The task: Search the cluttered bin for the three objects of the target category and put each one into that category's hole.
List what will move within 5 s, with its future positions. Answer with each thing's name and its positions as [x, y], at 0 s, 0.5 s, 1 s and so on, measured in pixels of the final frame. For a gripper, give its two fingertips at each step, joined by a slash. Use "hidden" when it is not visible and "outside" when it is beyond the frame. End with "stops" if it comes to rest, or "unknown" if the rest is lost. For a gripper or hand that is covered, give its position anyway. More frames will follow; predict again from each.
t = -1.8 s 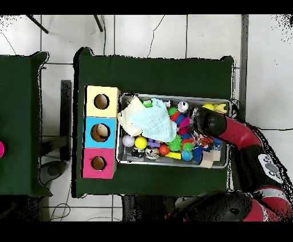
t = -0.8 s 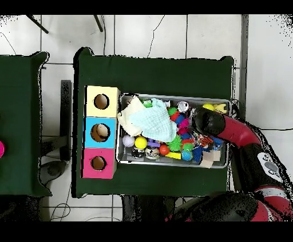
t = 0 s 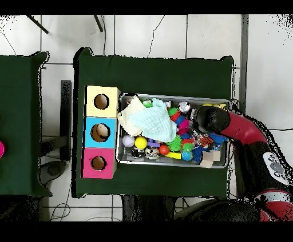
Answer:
gripper: [192, 113]/[200, 115] [195, 110]/[203, 112] [194, 110]/[202, 112] [198, 113]/[206, 114] [200, 115]/[208, 116] [199, 115]/[207, 116] [196, 115]/[204, 116] [193, 114]/[201, 115] [187, 118]/[195, 118] [187, 118]/[195, 118] [189, 115]/[197, 116]

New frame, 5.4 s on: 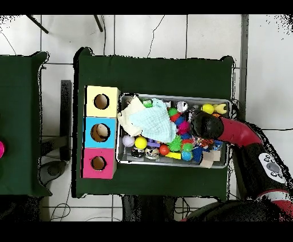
crumpled clear plastic wrapper: [193, 113] [193, 112] [193, 112] [193, 112] [188, 111] [177, 114] [165, 119] [156, 125] [148, 129] [142, 131] [136, 134]
gripper: [191, 113]/[199, 114] [194, 112]/[199, 113] [194, 112]/[199, 113] [193, 113]/[199, 113] [188, 114]/[194, 114] [174, 115]/[181, 115] [162, 122]/[168, 122] [153, 129]/[160, 129] [145, 132]/[151, 131] [138, 137]/[144, 137] [133, 136]/[139, 137]

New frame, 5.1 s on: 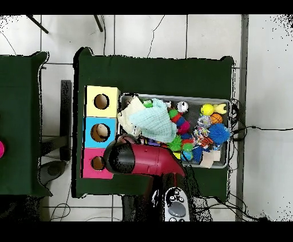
crumpled clear plastic wrapper: [135, 134] [125, 137] [122, 138] [120, 138] [116, 138] [112, 139] [109, 140] [106, 142] [103, 142] [99, 139] [97, 131]
gripper: [131, 136]/[138, 137] [120, 140]/[126, 141] [120, 141]/[126, 142] [118, 141]/[124, 142] [112, 139]/[118, 140] [109, 141]/[115, 142] [106, 143]/[112, 144] [104, 145]/[110, 146] [101, 148]/[107, 149] [97, 143]/[103, 144] [95, 134]/[101, 135]

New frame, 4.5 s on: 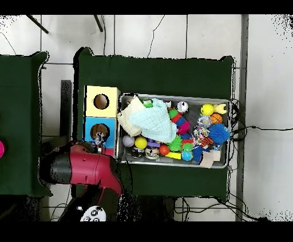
crumpled clear plastic wrapper: [99, 139] [97, 131] [97, 129] [98, 129] [102, 130] [105, 129] [106, 129] stops
gripper: [97, 141]/[103, 143] [95, 133]/[101, 135] [95, 131]/[101, 133] [96, 131]/[101, 132] [99, 128]/[108, 131] [103, 126]/[112, 129] [102, 124]/[111, 127] [101, 122]/[111, 126] [104, 121]/[113, 125] [106, 122]/[111, 124] [108, 124]/[108, 124]

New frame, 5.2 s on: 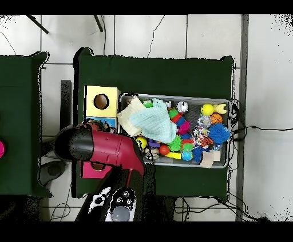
crumpled clear plastic wrapper: [106, 127] [106, 126] [106, 126] [106, 126] [106, 126] [105, 126] [105, 126] [105, 126] [101, 127] [97, 128] [96, 128]
gripper: [108, 124]/[108, 124] [109, 120]/[109, 120] [113, 118]/[113, 118] [113, 118]/[113, 118] [111, 120]/[111, 120] [106, 123]/[106, 123] [106, 121]/[106, 121] [107, 122]/[107, 122] [112, 128]/[112, 128] [120, 131]/[120, 131] [122, 134]/[122, 134]

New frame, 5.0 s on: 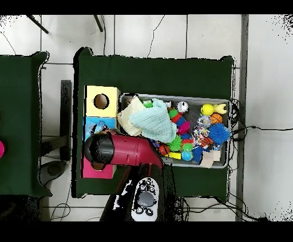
crumpled clear plastic wrapper: [96, 128] [96, 128] [96, 128] [97, 128] [99, 128] [101, 130] stops
gripper: [122, 134]/[122, 134] [120, 133]/[120, 133] [116, 132]/[116, 132] [115, 132]/[115, 132] [110, 134]/[110, 134] [101, 137]/[101, 137] [97, 139]/[97, 139] [107, 135]/[107, 135] [130, 130]/[130, 130] [149, 131]/[149, 131] [159, 132]/[159, 132]

